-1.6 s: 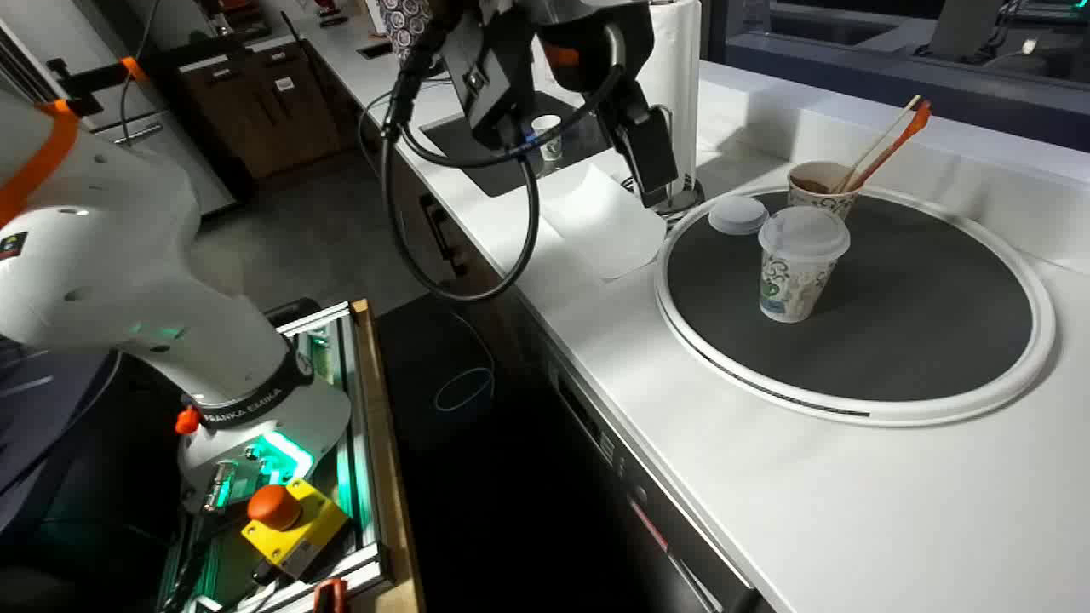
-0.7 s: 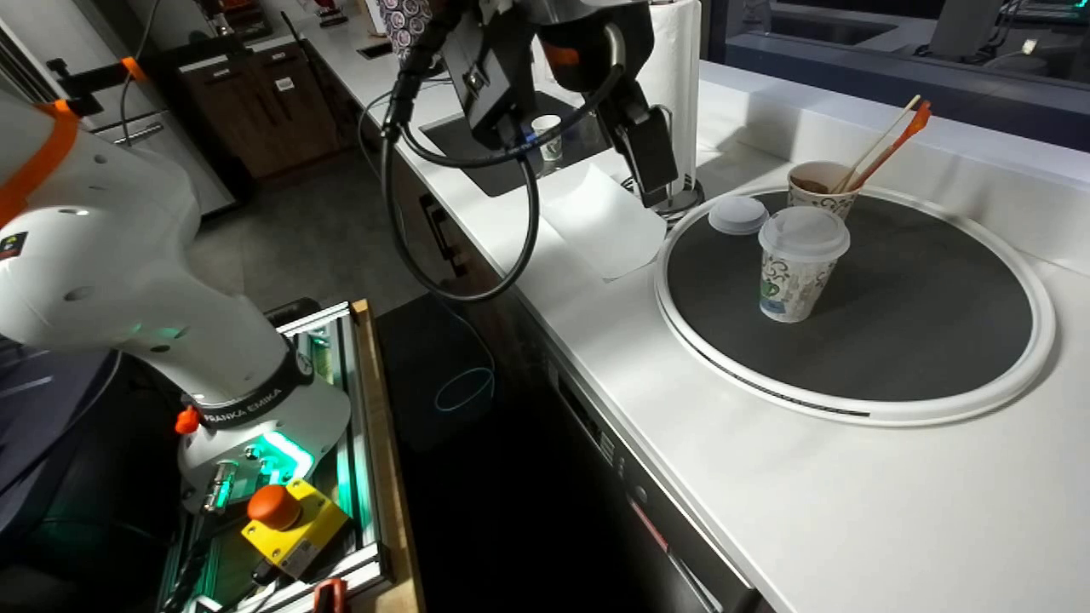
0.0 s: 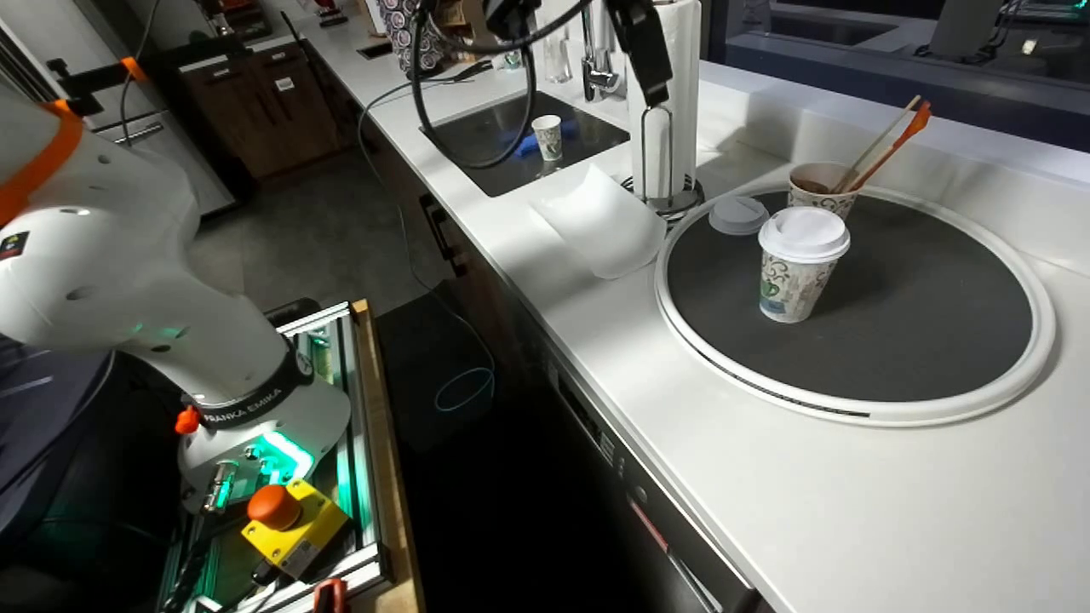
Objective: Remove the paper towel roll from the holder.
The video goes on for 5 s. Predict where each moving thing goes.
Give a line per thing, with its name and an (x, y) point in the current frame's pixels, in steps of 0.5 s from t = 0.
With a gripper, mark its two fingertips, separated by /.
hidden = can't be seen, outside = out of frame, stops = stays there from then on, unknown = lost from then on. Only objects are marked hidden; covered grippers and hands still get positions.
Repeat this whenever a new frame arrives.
black robot gripper: (656, 104)/(666, 80) (652, 72)/(663, 52) (648, 41)/(660, 24) (646, 18)/(658, 3) (647, 29)/(659, 9) (664, 40)/(672, 20) (669, 42)/(676, 22) (668, 33)/(674, 14) (669, 21)/(675, 5) (672, 13)/(677, 1) (672, 8)/(677, 0)

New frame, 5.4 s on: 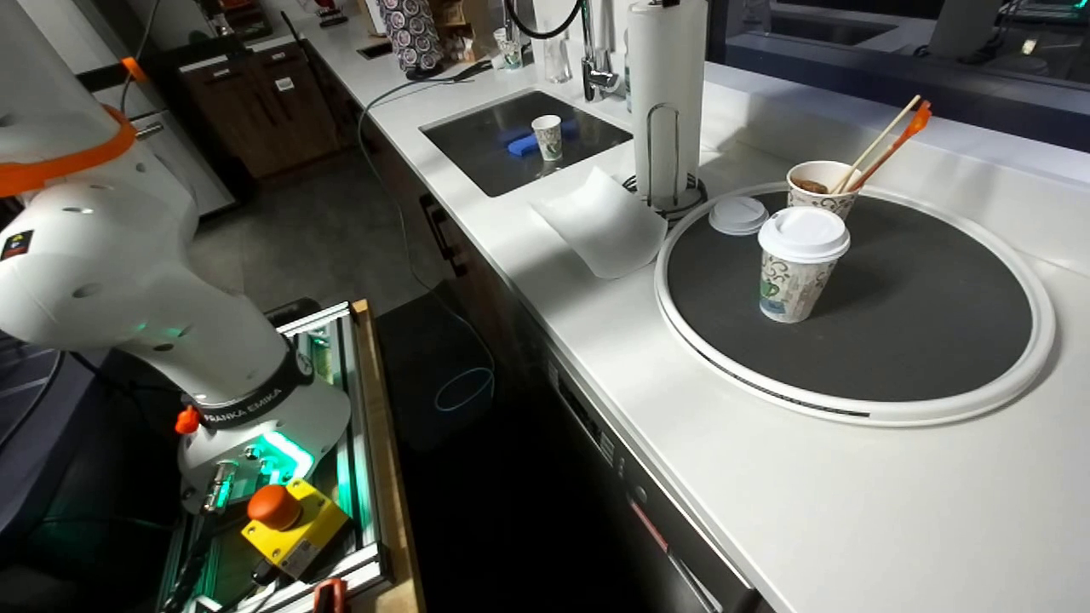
white paper towel roll: (668, 95) (668, 95) (668, 95) (671, 92) (670, 75) (665, 30) (663, 2) hidden (725, 10) (829, 41) (855, 66)
black robot gripper: (669, 7)/(674, 0) (663, 28)/(670, 10) (662, 28)/(668, 12) (665, 13)/(670, 5) (666, 5)/(671, 0) outside outside outside outside outside outside

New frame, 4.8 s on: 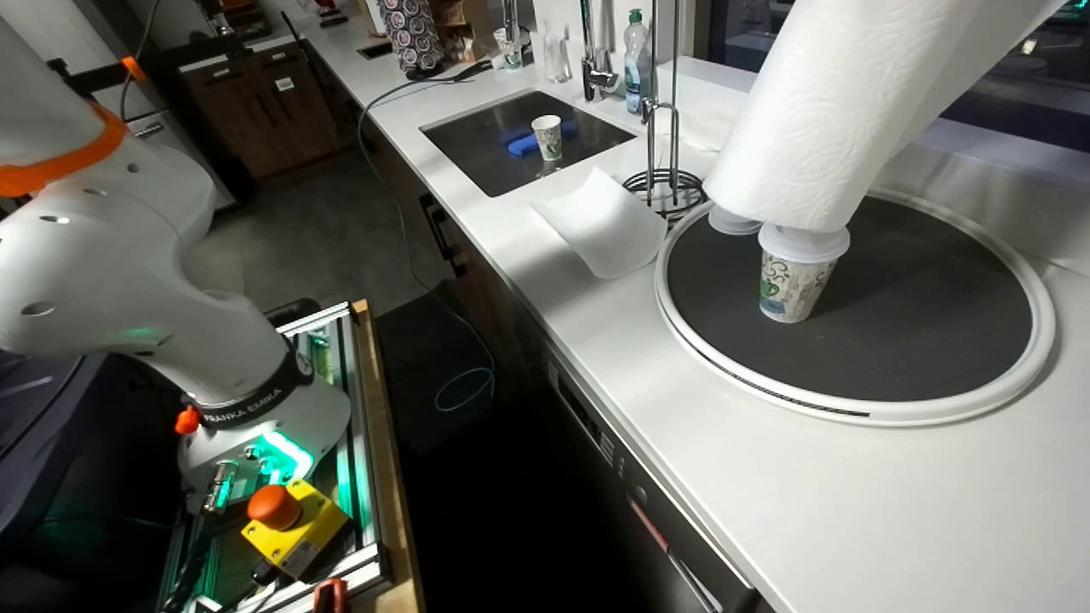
white paper towel roll: (857, 68) (853, 63) (891, 68) (991, 109) (1047, 169) (1041, 176) (1025, 165) (994, 151) (980, 163) (971, 183) (966, 194)

